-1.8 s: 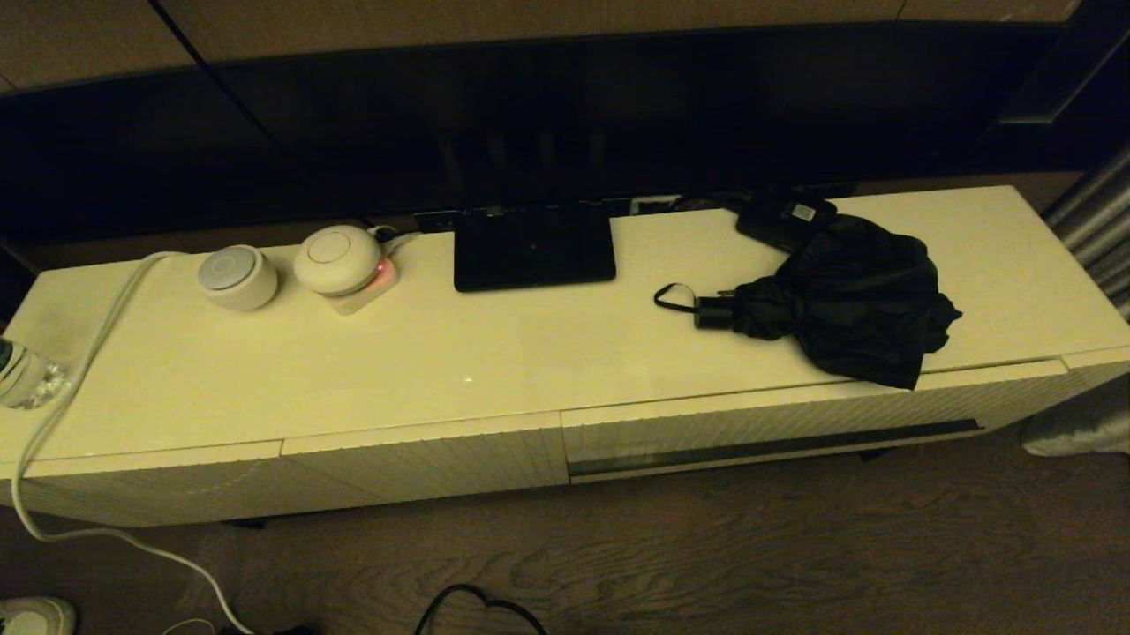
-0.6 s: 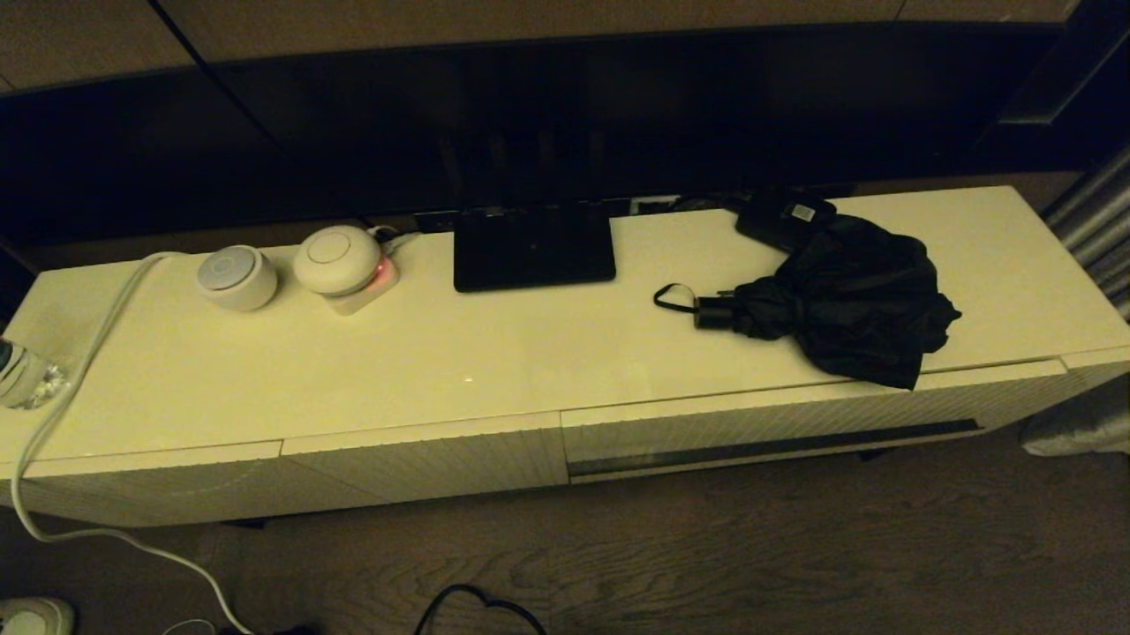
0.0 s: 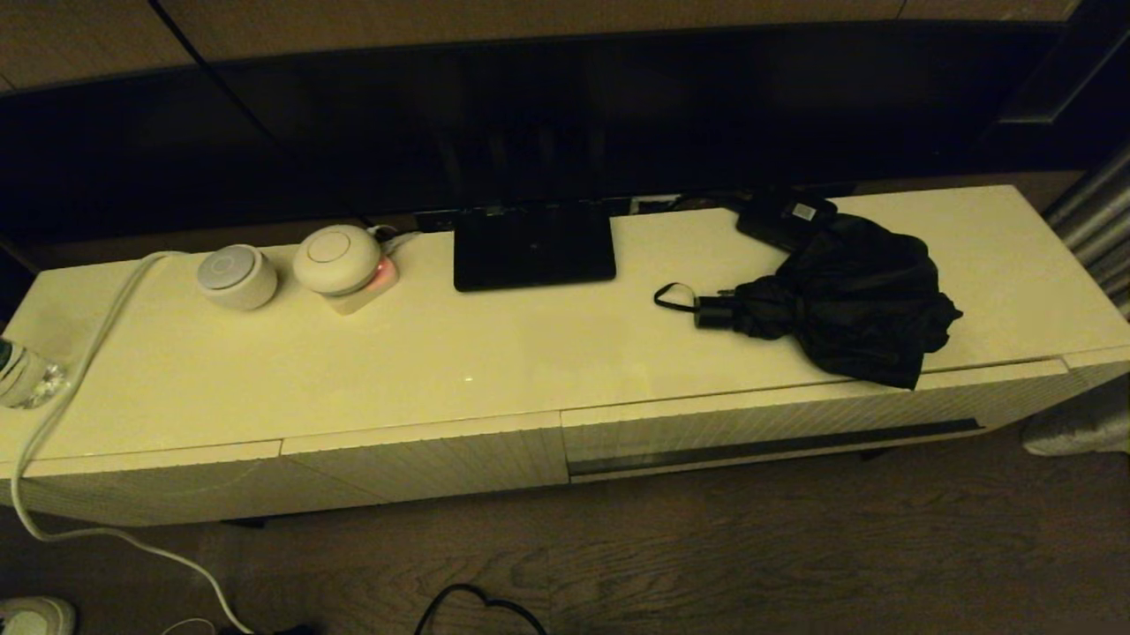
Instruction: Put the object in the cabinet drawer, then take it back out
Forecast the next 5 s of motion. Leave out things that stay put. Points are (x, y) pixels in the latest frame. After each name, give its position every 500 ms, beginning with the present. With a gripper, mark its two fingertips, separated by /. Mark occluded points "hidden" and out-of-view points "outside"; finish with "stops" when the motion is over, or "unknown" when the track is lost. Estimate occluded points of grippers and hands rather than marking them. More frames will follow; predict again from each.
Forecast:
robot's right gripper: outside (928, 424)/(929, 422) (857, 541)/(857, 538) (827, 530)/(827, 528) (819, 547)/(809, 513) (830, 577)/(804, 506) (817, 554)/(793, 476) (797, 527)/(781, 450) (791, 523)/(778, 446) (794, 535)/(780, 457) (810, 576)/(790, 492)

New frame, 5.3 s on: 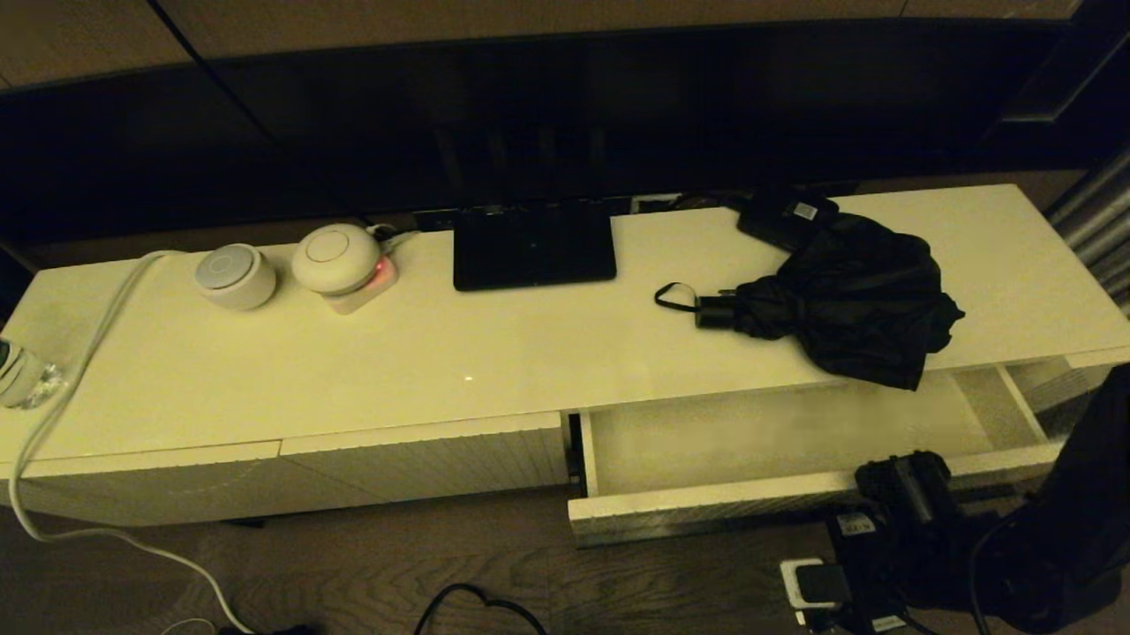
white cabinet drawer: (817, 450) (821, 459) (821, 459) (821, 459) (821, 459) (821, 459) (821, 459) (821, 459) (821, 460) (827, 479) (836, 507)
robot's right gripper: (832, 623)/(805, 530) outside/(824, 560) outside/(861, 570) (972, 633)/(971, 630) (995, 606)/(996, 604) (909, 535)/(911, 534) (857, 484)/(859, 484) (832, 463)/(834, 463) (836, 484)/(838, 483) (872, 551)/(874, 551) (895, 609)/(897, 608)

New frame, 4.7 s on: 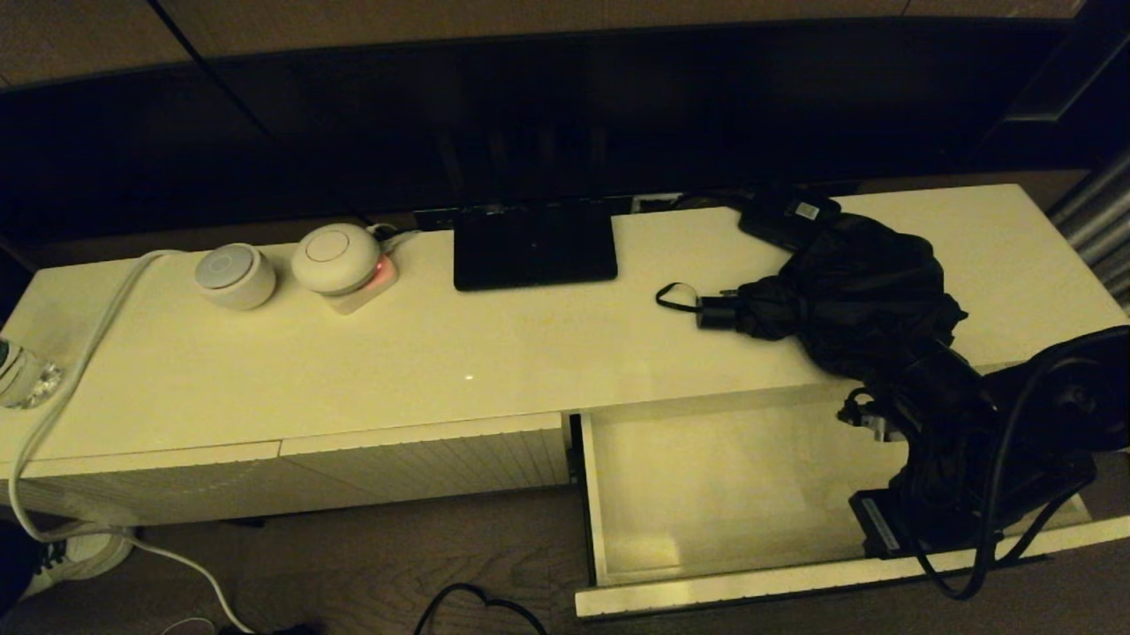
robot's right gripper: (878, 575)/(880, 575) (899, 617)/(901, 616) (919, 519)/(920, 519) (990, 477)/(991, 474) (938, 430)/(934, 405) (913, 422)/(903, 339) (879, 386)/(878, 296) (853, 352)/(859, 264) (840, 352)/(850, 271) (847, 330)/(851, 299) (852, 330)/(856, 305)

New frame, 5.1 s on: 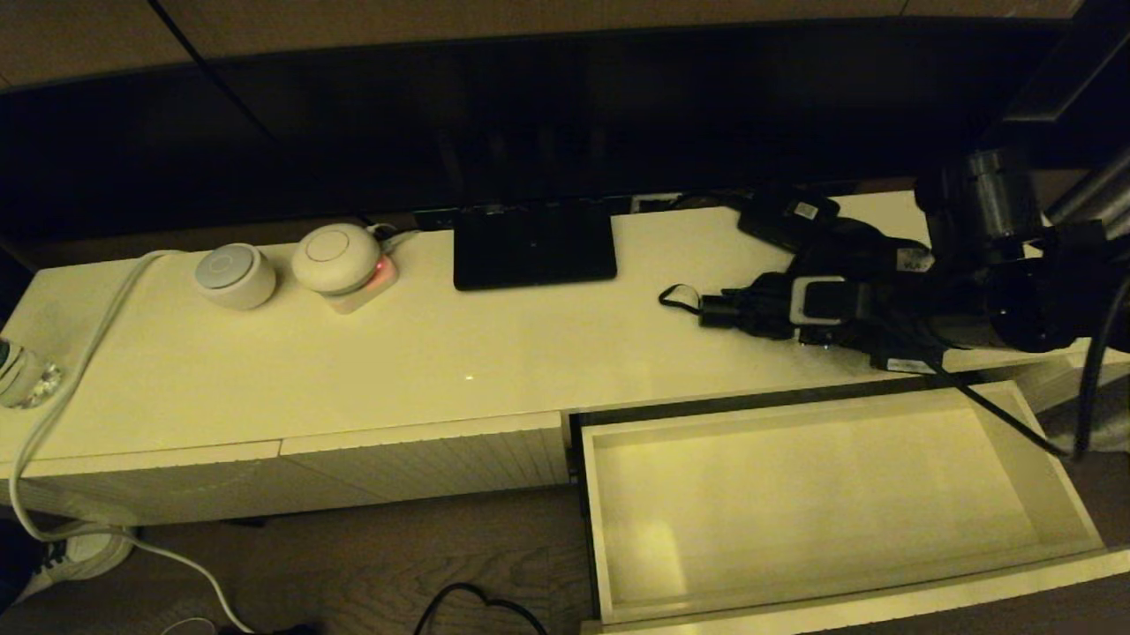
black folding umbrella: (840, 298) (898, 333) (905, 414) (907, 499) (873, 503) (852, 502) (836, 501) stops
robot's right gripper: (860, 321)/(863, 302) (941, 360)/(942, 340) (1064, 528)/(1061, 502) (966, 540)/(965, 518) (906, 532)/(905, 513) (877, 534)/(877, 494) (891, 546)/(890, 463) (981, 599)/(971, 536) outside outside outside

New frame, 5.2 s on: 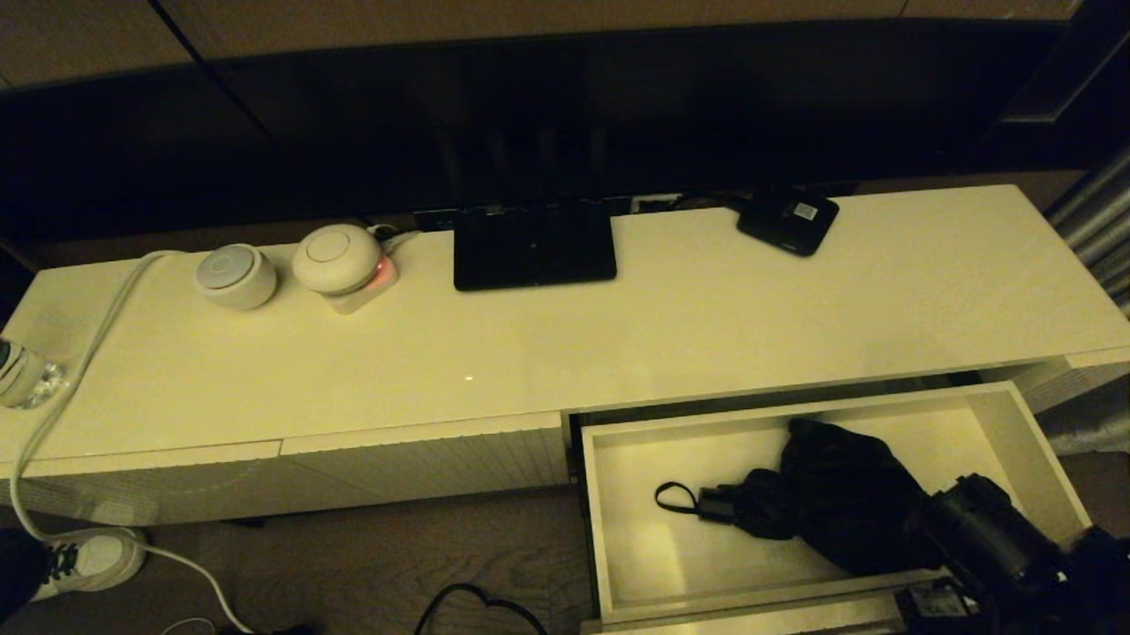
black folding umbrella: (833, 501) (815, 463) (795, 418) (773, 365) hidden hidden hidden hidden hidden hidden hidden
white cabinet drawer: (839, 512) (830, 485) (819, 453) (808, 425) stops
robot's right gripper: outside (852, 583)/(852, 581) (827, 509)/(827, 506) (792, 427)/(792, 425) (802, 426)/(802, 425) (911, 551)/(911, 549) outside outside outside/(934, 603) outside/(822, 573) outside/(812, 561)

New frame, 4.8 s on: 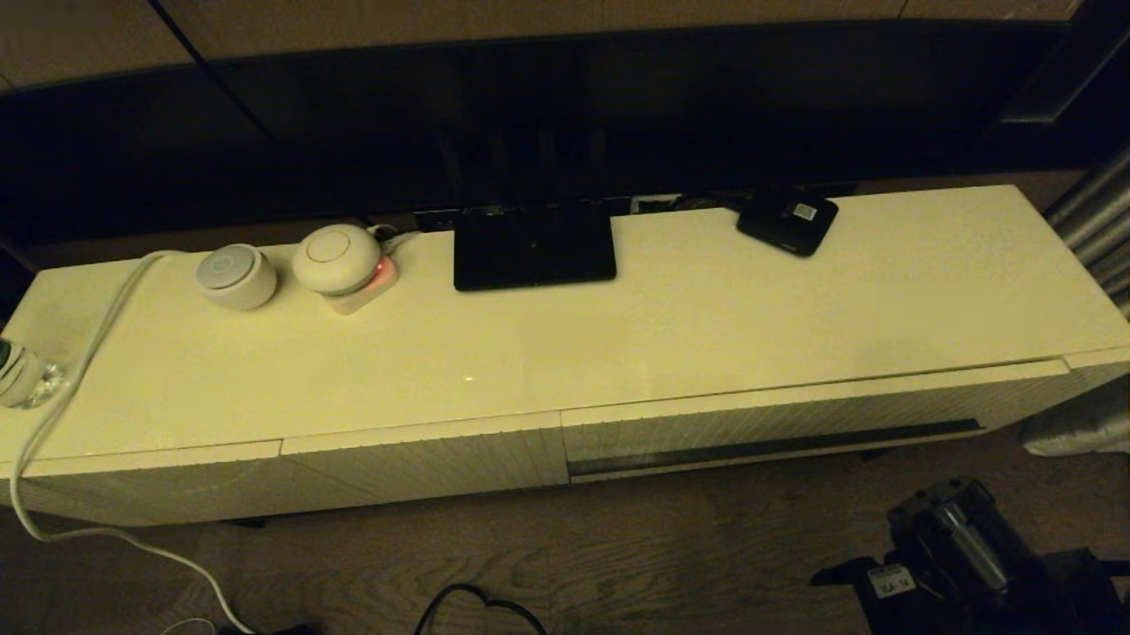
robot's right gripper: outside/(812, 576) outside/(810, 539) (832, 615)/(806, 515) (825, 590)/(803, 495) (817, 578)/(798, 486) (806, 562)/(790, 474) (795, 545)/(781, 461) (790, 541)/(776, 458) (792, 554)/(777, 470) (781, 534)/(768, 450) (791, 524)/(779, 443)

